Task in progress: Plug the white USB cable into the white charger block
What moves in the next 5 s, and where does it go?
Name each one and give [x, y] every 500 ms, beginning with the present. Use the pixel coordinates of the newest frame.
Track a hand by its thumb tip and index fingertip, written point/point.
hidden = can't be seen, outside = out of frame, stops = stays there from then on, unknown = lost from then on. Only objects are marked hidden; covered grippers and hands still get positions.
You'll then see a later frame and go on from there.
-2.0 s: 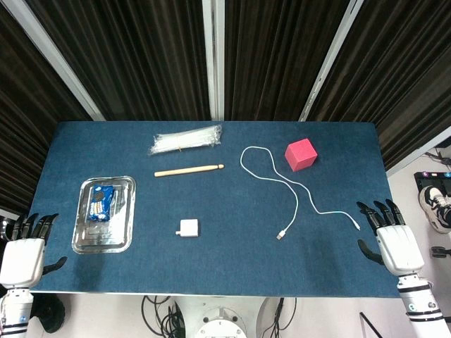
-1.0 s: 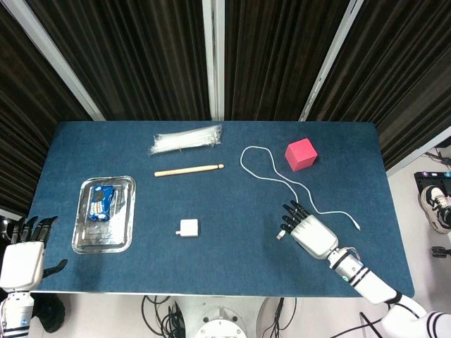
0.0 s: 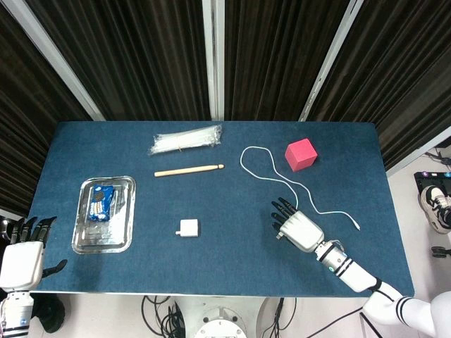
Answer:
white USB cable: [290, 185] [290, 185] [290, 184] [291, 183] [290, 180] [293, 179] [295, 179] [296, 179] [294, 180] [286, 181] [279, 180]
white charger block: [188, 227] [188, 227] [188, 227] [188, 227] [188, 227] [188, 227] [188, 227] [188, 228] [188, 224] [185, 210] [187, 202]
left robot hand: [67, 260]/[56, 217] [66, 260]/[55, 217] [68, 258]/[60, 213] [96, 245]/[103, 201] [145, 247]/[163, 209] [175, 243]/[192, 212] [182, 241]/[196, 214] [183, 240]/[195, 216] [184, 234]/[195, 211] [182, 224]/[190, 196] [184, 216]/[193, 187]
right robot hand: [281, 236]/[273, 225] [282, 236]/[273, 225] [283, 235]/[277, 223] [288, 231]/[283, 219] [284, 215]/[279, 203] [289, 209]/[285, 198] [296, 208]/[292, 197] [299, 209]/[295, 198] [295, 210]/[291, 198] [259, 209]/[255, 196] [230, 207]/[225, 193]

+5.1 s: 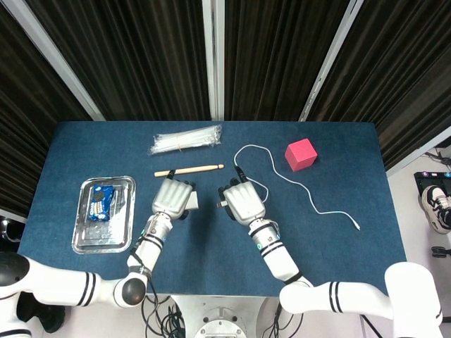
white charger block: [188, 201] [193, 199] [200, 199] [202, 200] [201, 201] [199, 201] stops
left robot hand: [185, 215]/[194, 186] [191, 213]/[199, 184] [198, 213]/[206, 184] stops
right robot hand: [224, 206]/[220, 193] [222, 203]/[218, 188] [219, 203]/[215, 187] [218, 203]/[214, 187] [216, 204]/[212, 188] [215, 205]/[210, 190] stops

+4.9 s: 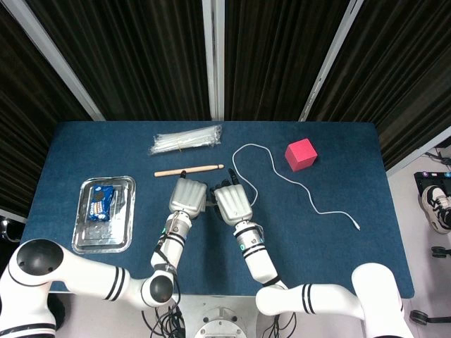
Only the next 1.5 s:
left robot hand: [197, 215]/[206, 187] [196, 216]/[206, 187] [191, 221]/[199, 191] [187, 219]/[199, 181]
right robot hand: [215, 208]/[211, 192] [214, 208]/[209, 192] [240, 208]/[229, 171] [281, 199]/[276, 161]

